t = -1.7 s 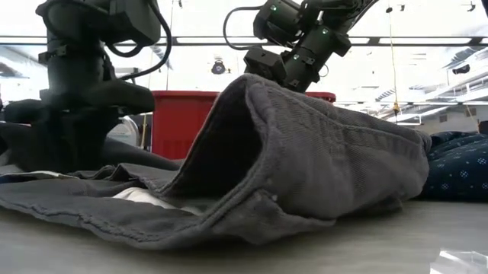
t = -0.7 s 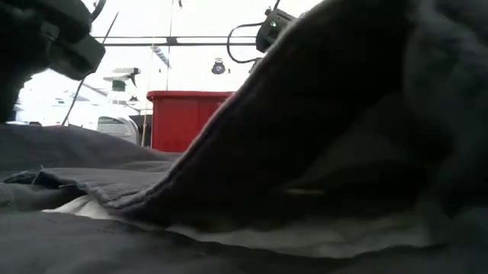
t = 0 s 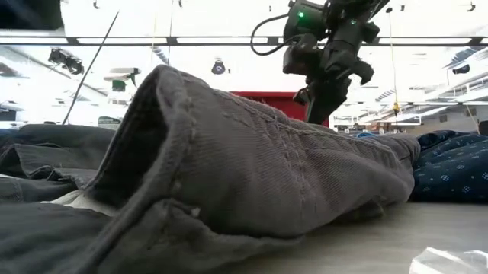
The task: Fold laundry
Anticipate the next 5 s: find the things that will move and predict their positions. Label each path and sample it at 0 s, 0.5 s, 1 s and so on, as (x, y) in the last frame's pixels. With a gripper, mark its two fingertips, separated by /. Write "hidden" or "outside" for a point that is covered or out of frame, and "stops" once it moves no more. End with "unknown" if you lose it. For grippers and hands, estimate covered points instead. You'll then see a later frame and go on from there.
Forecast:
gray cargo pants: (187, 177) (149, 175) (139, 170) (141, 169) (144, 174) (157, 120) (132, 109) (101, 123) (95, 141) (117, 142) (145, 138)
robot's left gripper: (72, 53)/(76, 30) (210, 44)/outside (25, 165)/outside (76, 103)/(53, 83) (41, 224)/(21, 233) (28, 100)/(28, 98) outside outside outside outside outside
robot's right gripper: (306, 133)/(306, 133) (263, 181)/(263, 181) (184, 160)/(185, 160) (292, 102)/(288, 106) (341, 158)/(322, 154) (361, 182)/(358, 181) (287, 55)/(287, 55) (167, 94)/(167, 94) (139, 129)/(142, 130) (183, 177)/(187, 178) (334, 159)/(330, 166)

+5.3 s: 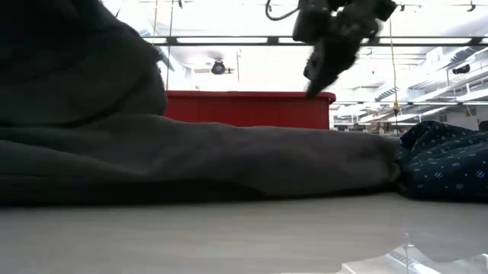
gray cargo pants: (156, 135) (160, 145) (160, 148) (160, 148) (160, 148) (162, 148) (163, 148) (161, 143) (167, 149) (174, 158) (185, 161)
robot's left gripper: (88, 34)/(89, 34) (39, 48)/(40, 48) outside/(1, 65) (2, 65)/(5, 66) (8, 66)/(12, 68) outside outside/(4, 66) outside outside outside outside
robot's right gripper: (314, 99)/(309, 105) (262, 142)/(260, 142) (265, 174)/(264, 175) (259, 150)/(264, 162) (251, 161)/(256, 171) (252, 141)/(256, 153) (251, 153)/(251, 153) (284, 104)/(284, 104) (291, 91)/(291, 91) (257, 182)/(257, 182) (283, 169)/(283, 169)

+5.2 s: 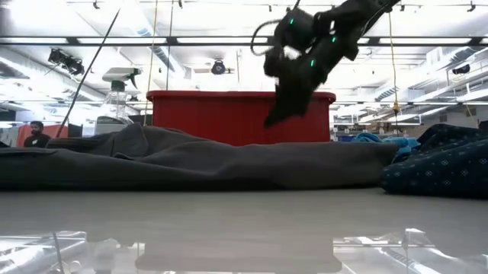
gray cargo pants: (191, 161) (191, 161) (220, 161) (249, 160) (278, 160) (288, 159) (281, 141) (280, 136) stops
robot's left gripper: outside (113, 54)/(128, 39) outside/(14, 198) outside (59, 103)/(76, 84) (94, 167)/(112, 156) (81, 181)/(96, 176) (86, 143)/(99, 135) (78, 129)/(94, 117) (94, 122)/(108, 109) (86, 135)/(100, 123)
robot's right gripper: (266, 129)/(266, 129) (279, 129)/(279, 129) (324, 184)/(324, 184) (249, 132)/(249, 132) (305, 185)/(305, 185) (312, 173)/(312, 173) (355, 183)/(355, 183) (317, 177)/(318, 177) (334, 168)/(335, 168) (323, 164)/(323, 164) (311, 165)/(311, 166)

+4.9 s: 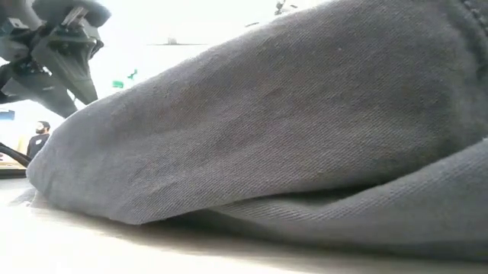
gray cargo pants: (282, 135) (268, 137) (244, 137) stops
robot's left gripper: (89, 127)/(103, 115) (81, 169)/(97, 156) (77, 160)/(93, 147) (44, 175)/(78, 157) (59, 178)/(96, 163) (77, 192)/(114, 178) (107, 183)/(126, 173) (119, 179)/(138, 170) (113, 185)/(132, 176) (125, 181)/(142, 174) (135, 178)/(144, 174)
robot's right gripper: (298, 154)/(298, 154) (364, 194)/(364, 195) (316, 149)/(318, 154) (256, 98)/(262, 121) (244, 89)/(254, 122) (245, 92)/(256, 124) (238, 139)/(253, 167) (218, 135)/(230, 169) (213, 120)/(223, 151) (215, 136)/(228, 165) (217, 153)/(228, 170)

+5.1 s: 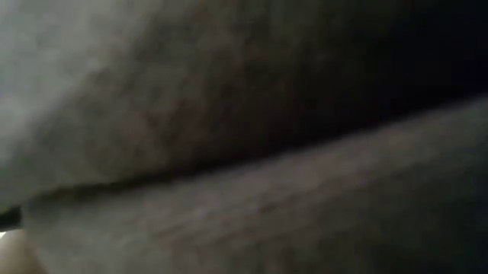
gray cargo pants: (248, 137) (252, 138) (254, 128) (198, 80) (241, 102) (237, 122) (220, 141) (210, 152) stops
robot's left gripper: (136, 177)/(143, 174) (141, 170)/(142, 169) (174, 50)/(175, 50) outside (224, 19)/(225, 16) (188, 90)/(189, 90) (153, 135)/(162, 136) (163, 95)/(184, 90) (187, 73)/(207, 67) (200, 80)/(219, 73) (191, 137)/(211, 135)
robot's right gripper: (220, 156)/(226, 165) (221, 133)/(221, 134) (233, 38)/(233, 39) outside (322, 41)/(321, 43) (277, 107)/(277, 108) (263, 119)/(269, 127) (274, 61)/(276, 73) (285, 51)/(283, 67) (314, 122)/(311, 131) (311, 166)/(311, 172)

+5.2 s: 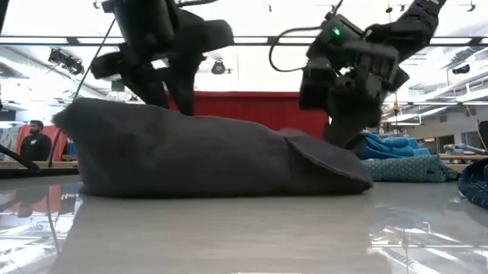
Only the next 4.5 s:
gray cargo pants: (207, 152) (188, 152) (169, 152) (162, 152) (162, 152) (180, 154) (189, 155) (185, 155) stops
robot's left gripper: (175, 127)/(194, 126) (173, 90)/(191, 87) (140, 139)/(161, 131) (101, 159)/(136, 150) (96, 162)/(135, 156) (107, 195)/(146, 180) (121, 185)/(148, 173) (102, 175)/(145, 159) (105, 187)/(145, 173) (116, 156)/(148, 139)
robot's right gripper: (324, 154)/(323, 164) (270, 70)/(268, 83) (268, 98)/(271, 112) (264, 121)/(280, 149) (260, 118)/(278, 147) (261, 120)/(281, 149) (272, 137)/(292, 158) (274, 145)/(295, 168) (261, 161)/(281, 186) (323, 127)/(335, 150)

